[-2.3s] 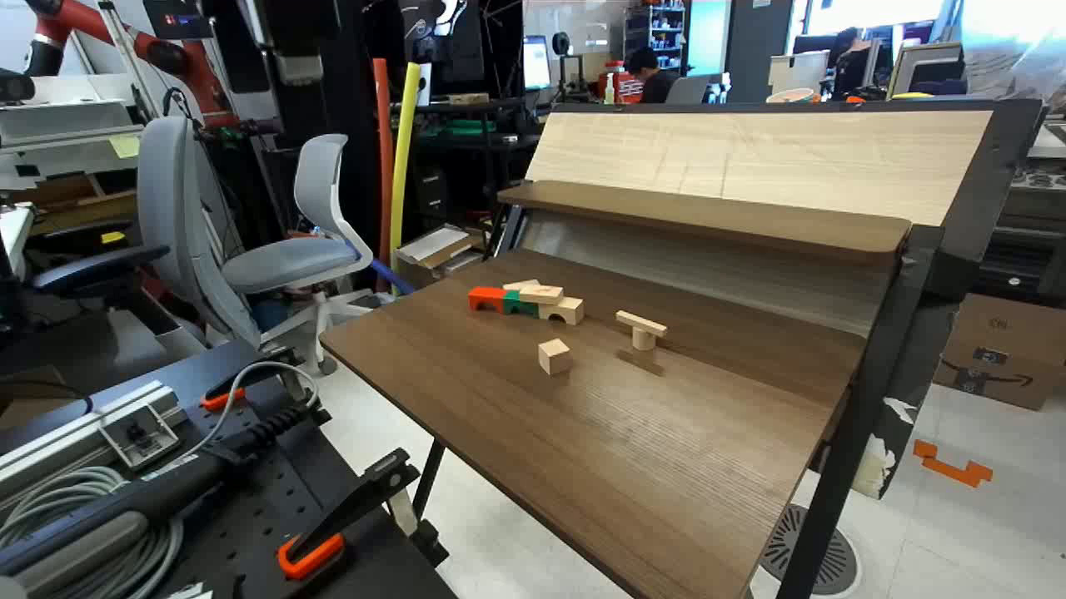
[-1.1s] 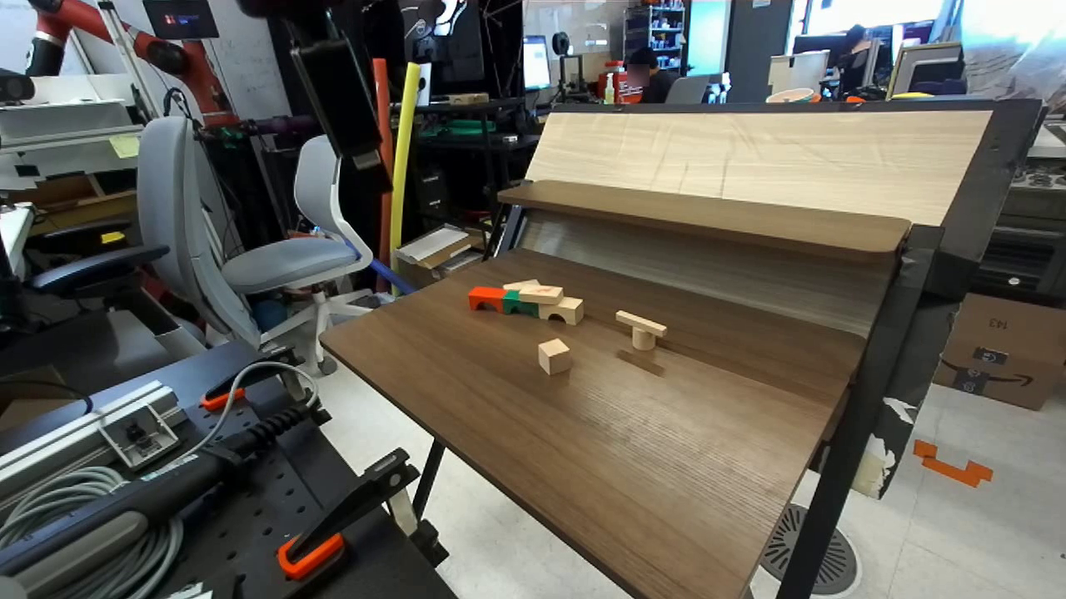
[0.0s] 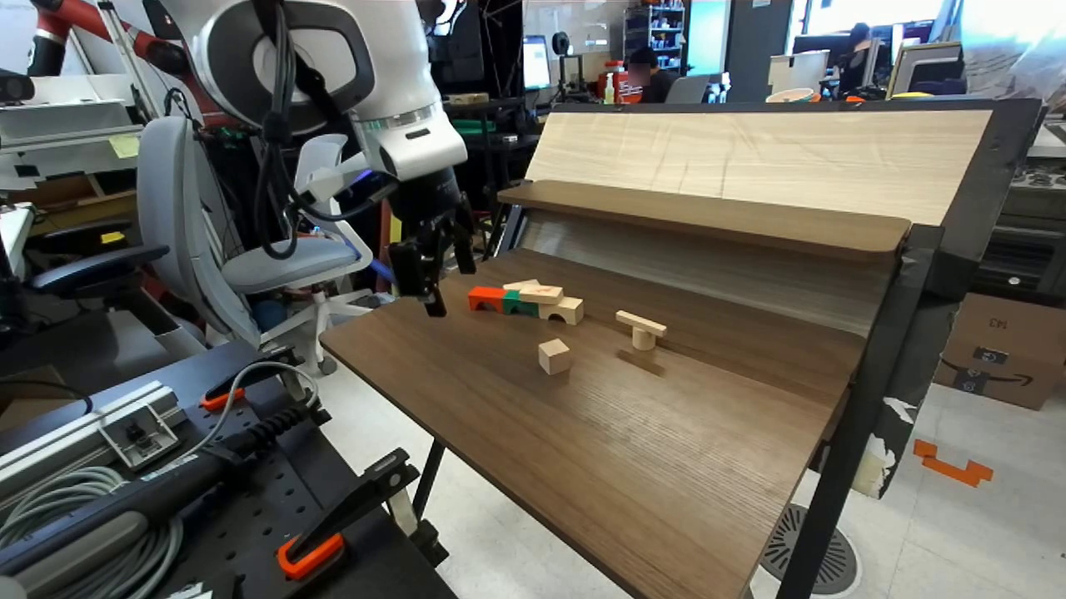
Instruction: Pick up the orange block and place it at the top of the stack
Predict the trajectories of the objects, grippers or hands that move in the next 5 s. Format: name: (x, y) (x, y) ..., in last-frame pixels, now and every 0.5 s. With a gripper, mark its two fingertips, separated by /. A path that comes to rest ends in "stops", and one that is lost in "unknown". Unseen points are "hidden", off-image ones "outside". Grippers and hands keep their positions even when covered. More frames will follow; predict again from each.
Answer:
orange arch block: (486, 299) (486, 299) (486, 299) (486, 299) (487, 298) (488, 297) (489, 291) (497, 270) (513, 253) (529, 253) (532, 261)
gripper: (439, 313)/(467, 274) (448, 286)/(478, 252) (465, 295)/(495, 263) (472, 301)/(500, 270) (476, 297)/(502, 268) (485, 302)/(496, 289) (485, 299)/(494, 288) (492, 275)/(500, 264) (509, 255)/(517, 244) (529, 258)/(536, 246) (536, 273)/(542, 260)

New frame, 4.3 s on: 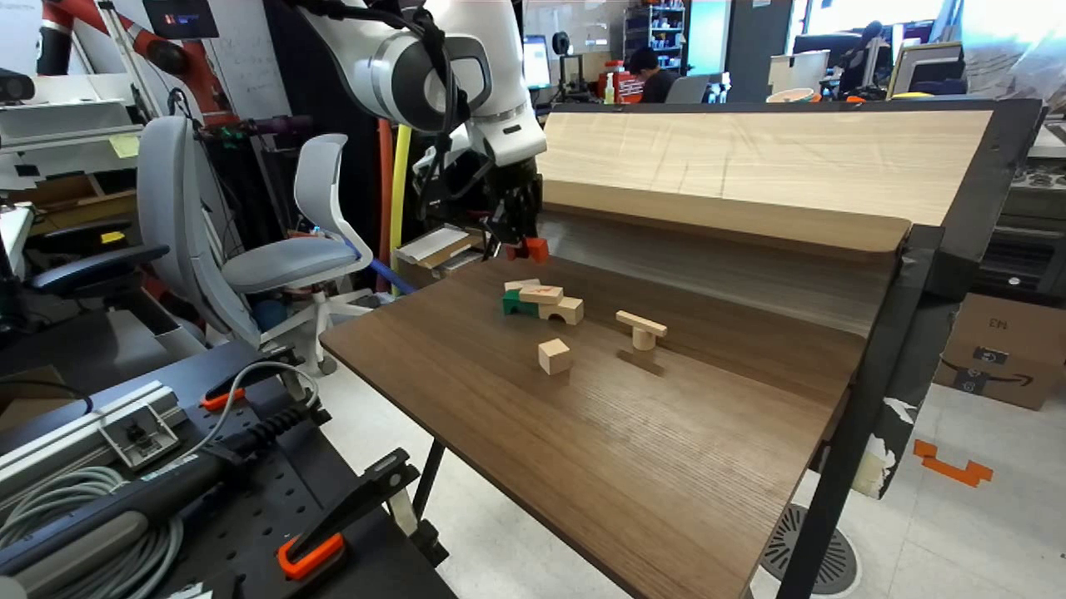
orange arch block: (528, 250) (531, 258) (534, 267) (536, 273) stops
gripper: (523, 255)/(531, 243) (535, 267)/(542, 255) (535, 278)/(542, 265) (531, 280)/(538, 267) stops

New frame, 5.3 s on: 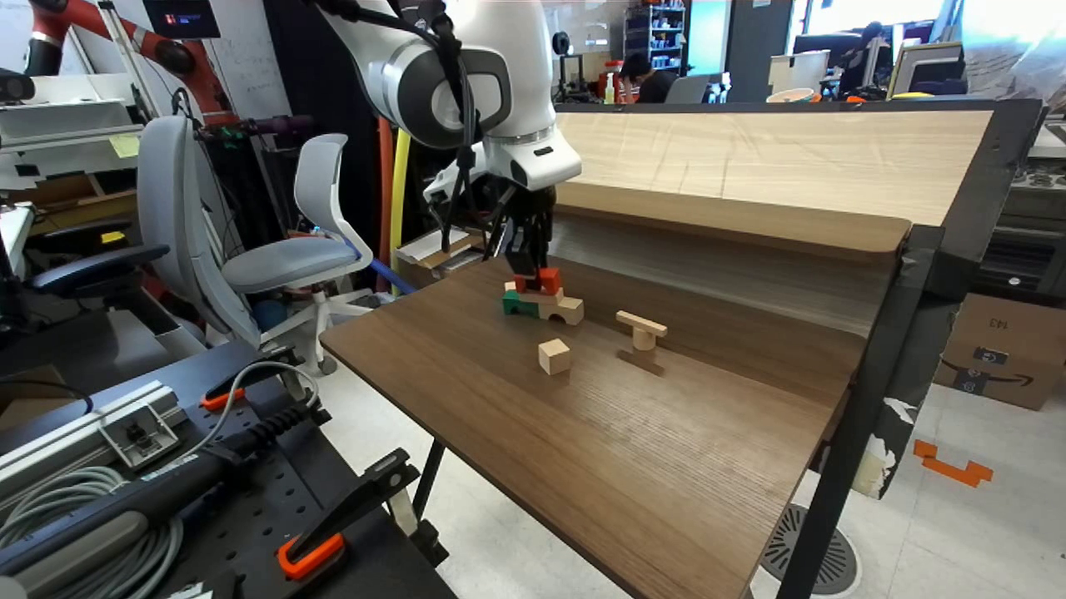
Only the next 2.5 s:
gripper: (534, 287)/(539, 274) (533, 288)/(539, 275) (533, 289)/(539, 276) (530, 291)/(540, 272) (525, 290)/(542, 257) (529, 264)/(545, 231)

